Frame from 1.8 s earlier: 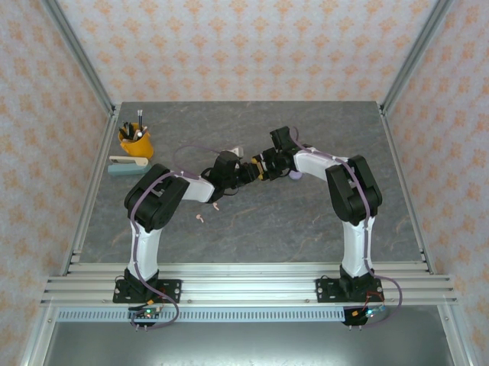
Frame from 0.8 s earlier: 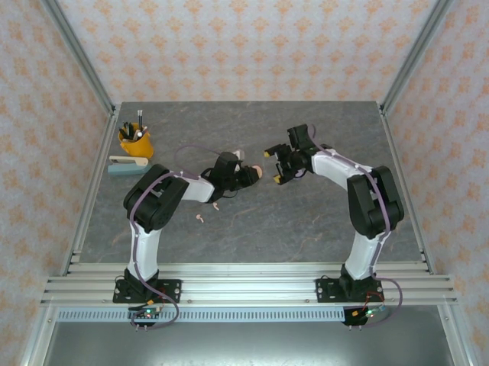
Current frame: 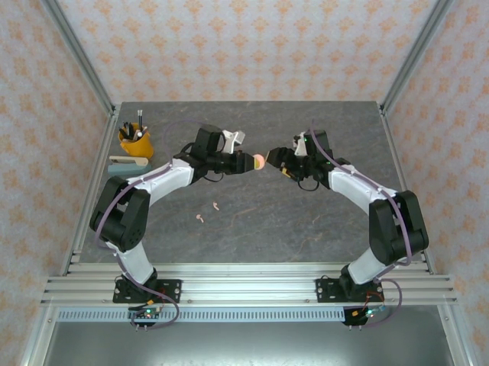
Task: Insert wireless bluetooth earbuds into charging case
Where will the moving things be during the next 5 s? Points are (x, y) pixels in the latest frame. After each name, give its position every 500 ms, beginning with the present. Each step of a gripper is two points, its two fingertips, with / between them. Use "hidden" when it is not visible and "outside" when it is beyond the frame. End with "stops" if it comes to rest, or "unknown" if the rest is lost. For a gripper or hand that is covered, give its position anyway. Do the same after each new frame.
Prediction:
pink earbud charging case: (258, 162) (258, 162) (258, 162) (258, 161) (259, 159) (259, 158) (259, 158) (258, 157) (258, 156) (257, 166) (260, 188)
right gripper: (267, 158)/(283, 171) (269, 159)/(283, 171) (270, 159)/(283, 172) (270, 160)/(282, 172) (267, 162)/(276, 173) (265, 161)/(272, 171) (264, 159)/(270, 169) (263, 159)/(266, 165) (263, 158)/(266, 163) (265, 158)/(267, 162) (268, 163)/(272, 167)

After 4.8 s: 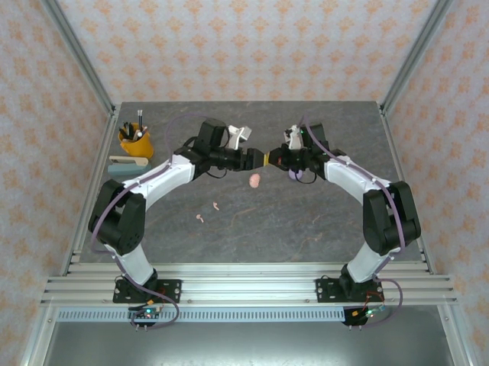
pink earbud charging case: (254, 180) (269, 199) (275, 207) stops
left gripper: (267, 159)/(266, 159) (257, 158)/(256, 158) (252, 157)/(251, 157) (251, 156)/(250, 156) (250, 156)/(249, 156) (251, 156)/(250, 156) (251, 157)/(250, 157) (251, 157)/(250, 157) (249, 160)/(249, 159) stops
right gripper: (267, 158)/(269, 161) (269, 170)/(277, 176) (271, 183)/(280, 189) (273, 195)/(282, 200) (275, 204)/(282, 210) (273, 204)/(281, 210) (272, 204)/(280, 210) (272, 204)/(279, 210) (270, 199)/(280, 205) (272, 198)/(280, 204) (274, 202)/(281, 208)

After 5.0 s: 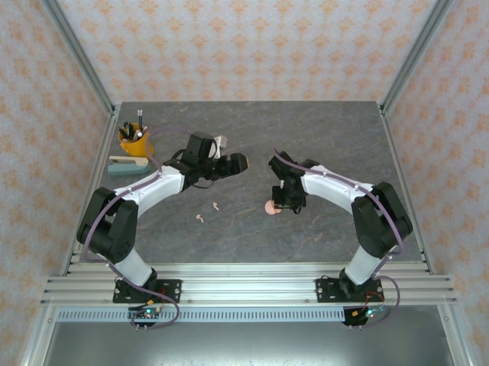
pink earbud charging case: (272, 207) (273, 208) (273, 208) (272, 206) (269, 201) (264, 194) (263, 192) (263, 192) (262, 191) stops
left gripper: (248, 161)/(248, 161) (248, 161)/(248, 161) (248, 161)/(248, 161) (248, 163)/(248, 163) (253, 176)/(248, 176) (259, 191)/(248, 193) (260, 195)/(249, 196) (260, 196)/(251, 196) (260, 197)/(253, 197) (261, 197)/(255, 194) (263, 194)/(258, 190)
right gripper: (274, 202)/(281, 208) (274, 205)/(280, 210) (274, 205)/(279, 209) (274, 204)/(278, 208) (271, 199)/(274, 202) (268, 193)/(270, 196) (266, 191)/(269, 194) (265, 190)/(267, 193) (263, 189)/(266, 192) (263, 188)/(266, 192) (263, 185)/(268, 189)

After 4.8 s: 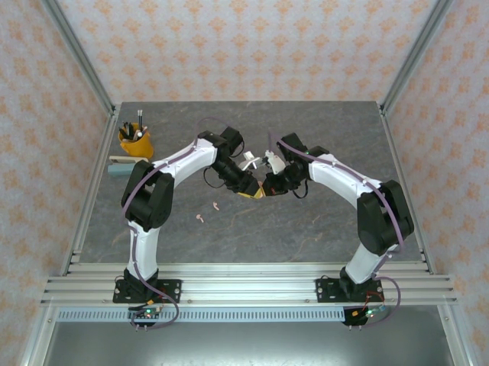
pink earbud charging case: (261, 189) (261, 186) (254, 173) (244, 159) (225, 155) (210, 150) (213, 148) (215, 151) (222, 149) (232, 143) (236, 140)
left gripper: (261, 195)/(258, 191) (264, 192)/(260, 187) (258, 180)/(254, 174) (251, 165)/(244, 159) (232, 160)/(223, 156) (217, 155)/(206, 153) (220, 155)/(206, 151) (222, 157)/(208, 153) (229, 156)/(214, 151) (239, 153)/(224, 146) (243, 149)/(228, 142)
right gripper: (263, 188)/(266, 191) (264, 181)/(272, 185) (277, 148)/(297, 161) (276, 136)/(285, 147) (270, 150)/(284, 161) (264, 165)/(280, 176) (255, 181)/(270, 186) (256, 164)/(271, 172) (250, 149)/(260, 155) (240, 134)/(242, 136) (237, 133)/(239, 135)

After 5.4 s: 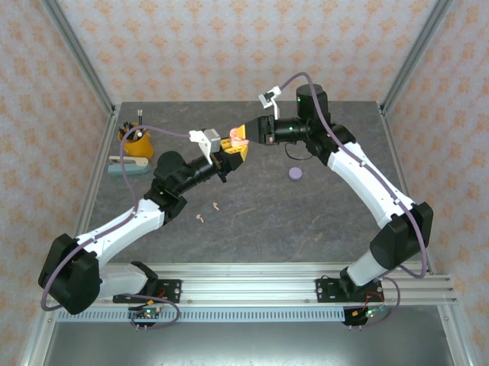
pink earbud charging case: (238, 138) (239, 134) (239, 137) (238, 142) (239, 143) (239, 143) (239, 143) (240, 144) (236, 147) (221, 134) (200, 113)
left gripper: (247, 146)/(231, 140) (248, 143)/(231, 136) (250, 146)/(231, 139) (251, 151)/(230, 142) (251, 150)/(231, 143) (249, 149)/(232, 143) (249, 149)/(232, 143) (249, 151)/(233, 144) (244, 155)/(230, 149) (230, 139)/(215, 137) (211, 117)/(195, 117)
right gripper: (235, 132)/(237, 134) (237, 127)/(239, 130) (237, 131)/(240, 133) (237, 136)/(239, 139) (238, 137)/(240, 140) (239, 137)/(241, 140) (240, 137)/(242, 140) (241, 136)/(243, 138) (247, 130)/(255, 135) (251, 155)/(271, 162) (227, 203)/(238, 201)

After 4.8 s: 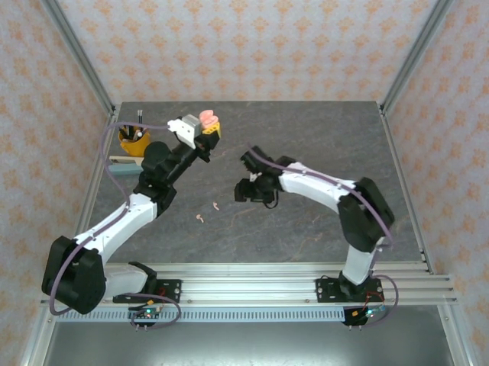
pink earbud charging case: (209, 120) (188, 102) (186, 102) (186, 102) (187, 102) (197, 108) (220, 123) (244, 138) (251, 127) (259, 116) (261, 112)
left gripper: (219, 124)/(203, 124) (199, 106)/(183, 108) (197, 105)/(181, 108) (197, 105)/(181, 108) (198, 106)/(182, 108) (208, 112)/(192, 113) (230, 129)/(214, 126) (252, 145)/(236, 140) (260, 135)/(244, 128) (268, 125)/(252, 117) (270, 121)/(254, 113)
right gripper: (237, 199)/(249, 198) (212, 208)/(222, 206) (212, 207)/(219, 205) (216, 207)/(220, 205) (222, 207)/(225, 206) (235, 191)/(237, 191) (257, 153)/(260, 154) (280, 115)/(283, 117) (276, 108)/(278, 111) (271, 101)/(273, 104) (267, 101)/(269, 104)

